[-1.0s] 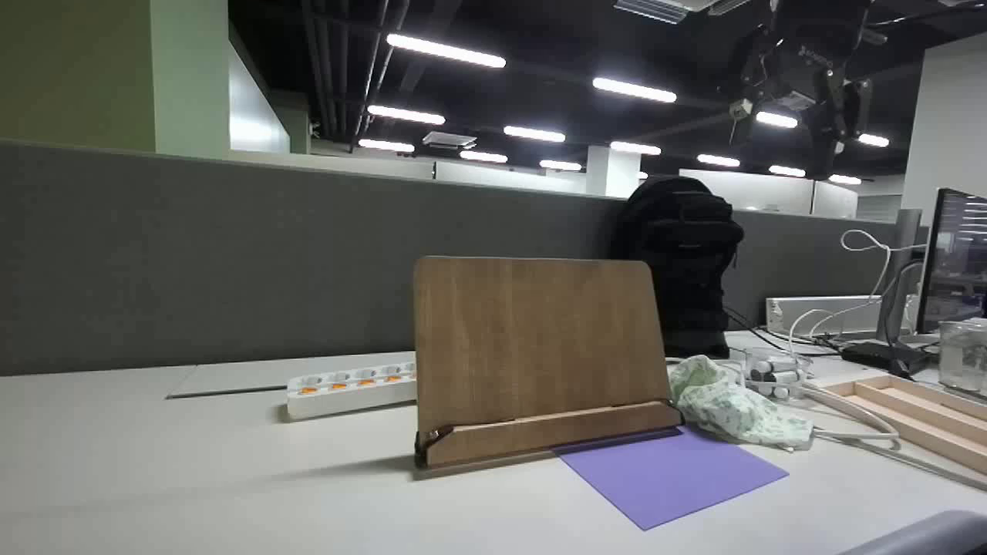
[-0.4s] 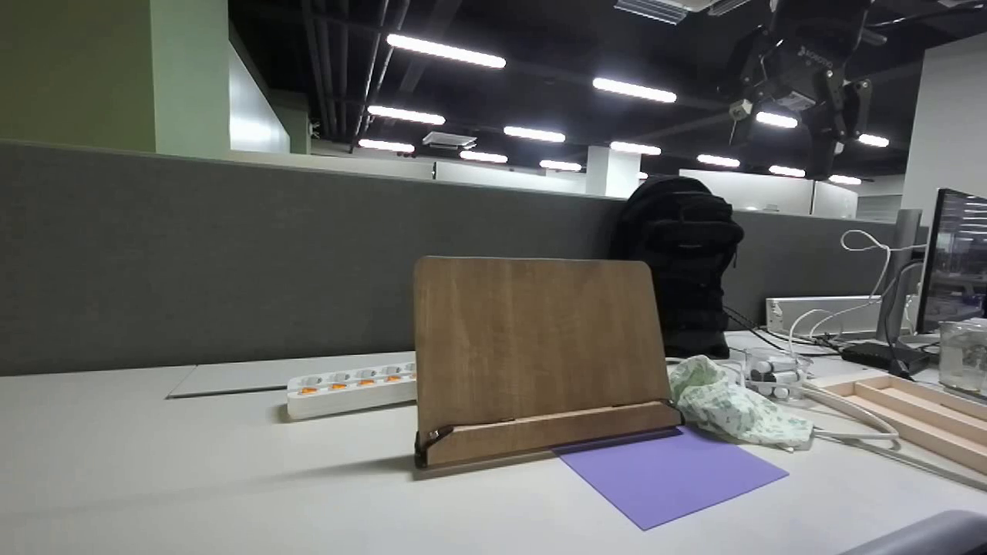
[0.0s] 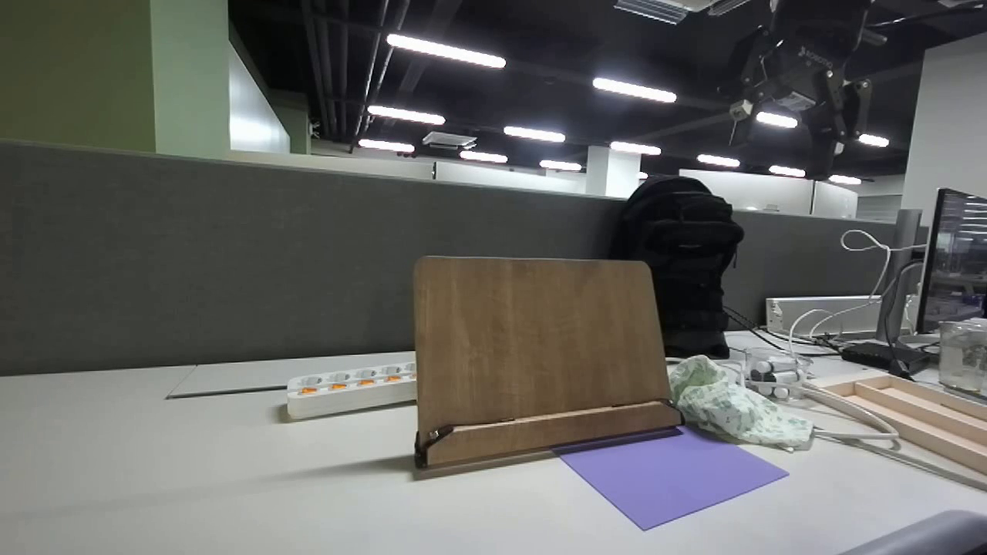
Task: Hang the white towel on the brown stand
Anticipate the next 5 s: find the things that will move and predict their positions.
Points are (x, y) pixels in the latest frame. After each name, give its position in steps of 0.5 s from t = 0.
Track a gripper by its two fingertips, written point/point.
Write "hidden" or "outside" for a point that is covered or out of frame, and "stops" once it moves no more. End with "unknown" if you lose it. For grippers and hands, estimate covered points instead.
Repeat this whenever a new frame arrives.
gripper: (812, 176)/(745, 147) (806, 190)/(741, 171) (803, 233)/(738, 223) (790, 264)/(729, 260) (786, 282)/(726, 279) (798, 297)/(737, 294) (797, 330)/(736, 329) (766, 345)/(711, 345) (762, 361)/(711, 365) (744, 376)/(719, 378) (730, 379)/(729, 379)

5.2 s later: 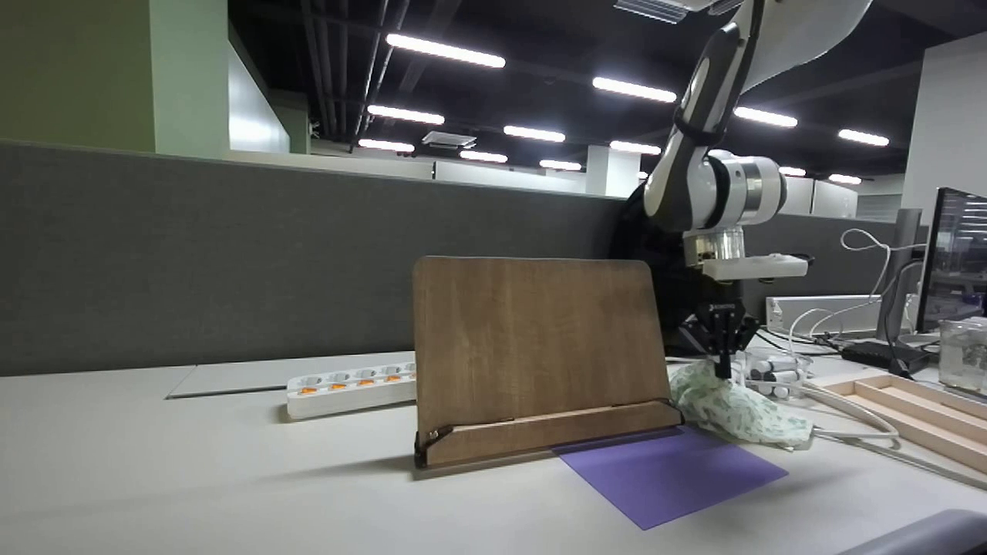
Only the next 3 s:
white towel with green pattern: (731, 407) (673, 360) (633, 287) (613, 285) (595, 293) (592, 302) (595, 318)
gripper: (725, 378)/(725, 378) (661, 305)/(661, 305) (601, 221)/(601, 221) (593, 201)/(592, 201) (586, 217)/(585, 217) (574, 230)/(569, 230) (585, 229)/(554, 228)

